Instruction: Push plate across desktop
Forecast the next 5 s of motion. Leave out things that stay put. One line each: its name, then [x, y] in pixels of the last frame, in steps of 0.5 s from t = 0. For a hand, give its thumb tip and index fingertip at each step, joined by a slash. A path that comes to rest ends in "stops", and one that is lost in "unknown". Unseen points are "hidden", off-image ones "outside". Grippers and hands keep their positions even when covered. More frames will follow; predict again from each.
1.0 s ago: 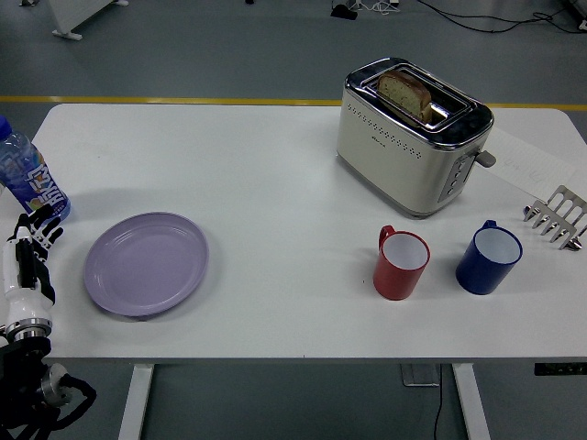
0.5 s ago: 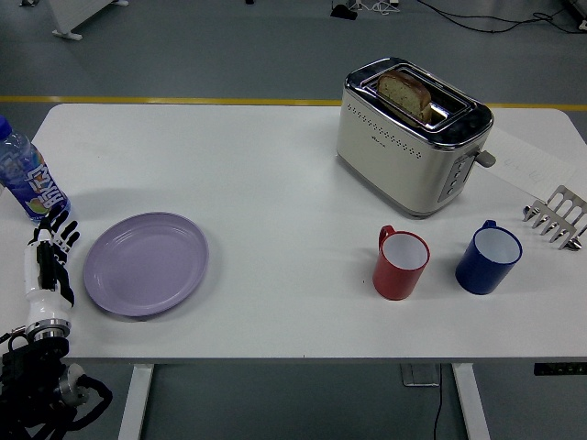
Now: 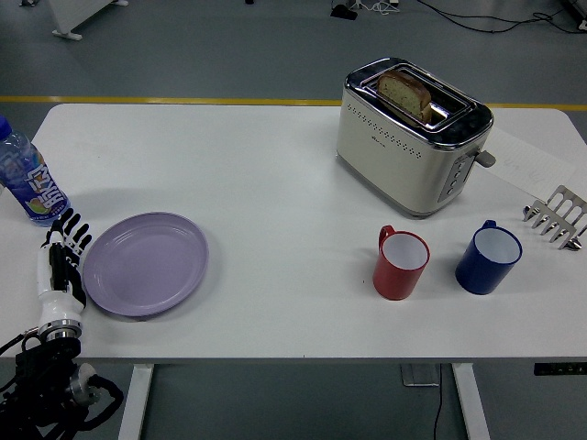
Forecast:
purple plate: [146, 264] [148, 264] [164, 258] [190, 258] [215, 261] [235, 265] [254, 271] [271, 280] [279, 284] [285, 288] [287, 289]
black and white robot hand: [57, 223]/[71, 211] [62, 225]/[76, 213] [86, 223]/[101, 211] [116, 218]/[131, 207] [144, 215]/[160, 205] [167, 215]/[182, 205] [189, 217]/[206, 207] [210, 222]/[228, 213] [220, 223]/[238, 215] [226, 223]/[245, 215] [219, 218]/[238, 210]

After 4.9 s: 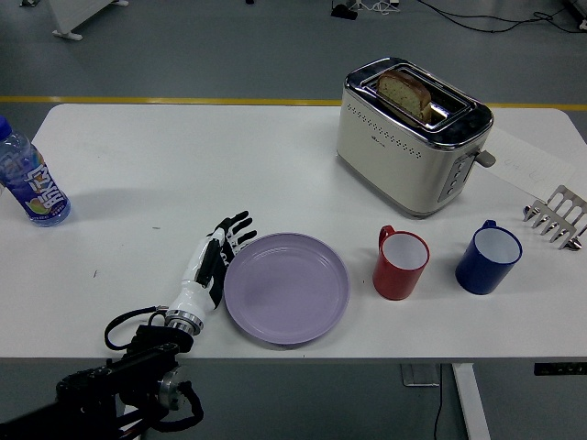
black and white robot hand: [227, 221]/[247, 214] [185, 205]/[203, 196] [100, 187]/[126, 178] [23, 204]/[50, 189] [7, 215]/[19, 194] [0, 219]/[6, 195] [0, 220]/[5, 196] [0, 222]/[7, 197] [0, 225]/[11, 201] [0, 226]/[13, 202] [0, 222]/[12, 197]

